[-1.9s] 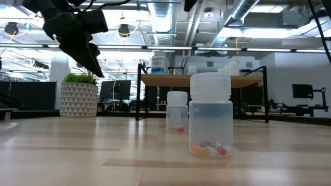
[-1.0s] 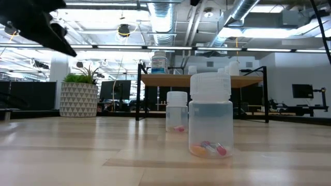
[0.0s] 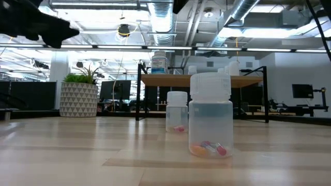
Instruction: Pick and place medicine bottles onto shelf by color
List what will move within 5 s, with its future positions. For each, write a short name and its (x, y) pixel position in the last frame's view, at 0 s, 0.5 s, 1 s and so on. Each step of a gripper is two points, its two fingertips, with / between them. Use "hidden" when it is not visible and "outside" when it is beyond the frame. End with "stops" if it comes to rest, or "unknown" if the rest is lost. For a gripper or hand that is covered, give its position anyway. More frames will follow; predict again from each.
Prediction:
robot's left gripper: (78, 33)/(70, 26) (78, 40)/(68, 31) (79, 40)/(68, 32) (79, 40)/(68, 32) (79, 40)/(68, 32) (79, 40)/(68, 32) (79, 41)/(69, 33) (79, 47)/(69, 40) stops
robot's right gripper: (181, 6)/(177, 14) (176, 13)/(172, 20) (193, 11)/(188, 19) (205, 43)/(197, 47) (195, 31)/(191, 35) (182, 29)/(181, 37) (178, 54)/(178, 60) (175, 65)/(177, 71) (180, 79)/(181, 82) (178, 90)/(180, 91) (178, 99)/(179, 99)

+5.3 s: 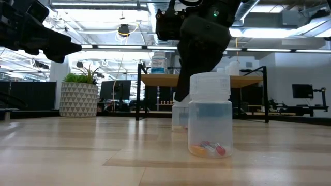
small translucent pill bottle: (182, 112) (187, 90) (192, 69) (196, 53) (196, 61) (196, 66) stops
robot's right gripper: (177, 100)/(179, 100) (176, 99)/(179, 100) (181, 39)/(186, 42) (192, 50)/(198, 51) (191, 58)/(197, 60) (190, 58)/(199, 60) (186, 37)/(194, 41) (186, 21)/(189, 31) (205, 64)/(198, 71) (199, 49)/(192, 62) (215, 10)/(198, 41)

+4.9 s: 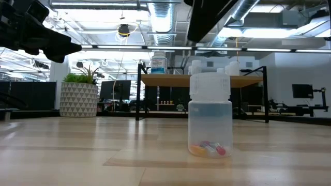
larger translucent pill bottle: (210, 115) (210, 115) (210, 115) (210, 115) (210, 115) (210, 115) (210, 115) (196, 88) (176, 52) (192, 41) (214, 38)
robot's right gripper: (208, 17)/(194, 44) (228, 51)/(209, 68) (207, 49)/(196, 65) (214, 52)/(196, 66) (222, 82)/(201, 88) (218, 84)/(197, 89) (214, 123)/(194, 115) (204, 118)/(193, 113) (176, 54)/(172, 57) (187, 39)/(187, 40) (210, 38)/(215, 39)

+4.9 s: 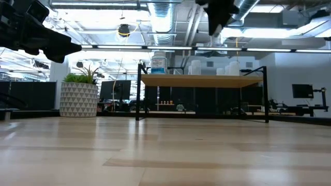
larger translucent pill bottle: (216, 36) (202, 55) (199, 66) stops
robot's right gripper: (210, 34)/(214, 35) (197, 51)/(202, 53) (192, 64)/(197, 65) (192, 64)/(197, 66) (190, 64)/(199, 66) (189, 53)/(198, 56) (217, 36)/(222, 39) (243, 28)/(244, 27) (250, 31)/(246, 42) (242, 40)/(237, 50) (255, 70)/(249, 76)

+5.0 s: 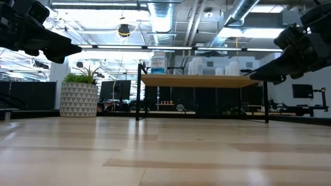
robot's left gripper: (80, 50)/(70, 43) (80, 50)/(70, 43) (80, 50)/(70, 43) (80, 50)/(70, 43) (85, 40)/(86, 28) (80, 48)/(85, 37) (76, 66)/(83, 56) (85, 52)/(88, 43) (102, 23)/(109, 19) (140, 42)/(143, 40) (149, 60)/(149, 60)
robot's right gripper: (255, 70)/(249, 76) (259, 53)/(253, 59) (257, 52)/(253, 57) (257, 56)/(253, 61) stops

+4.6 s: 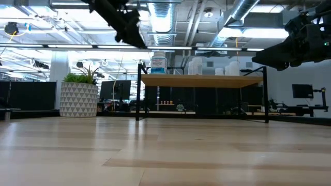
robot's left gripper: (142, 47)/(145, 46) (148, 60)/(148, 60) (151, 62)/(151, 62) (157, 56)/(157, 56) (170, 45)/(170, 45) (175, 48)/(175, 48) (167, 50)/(167, 50) (155, 49)/(155, 49) (147, 53)/(147, 53) (159, 47)/(159, 47) (176, 52)/(176, 52)

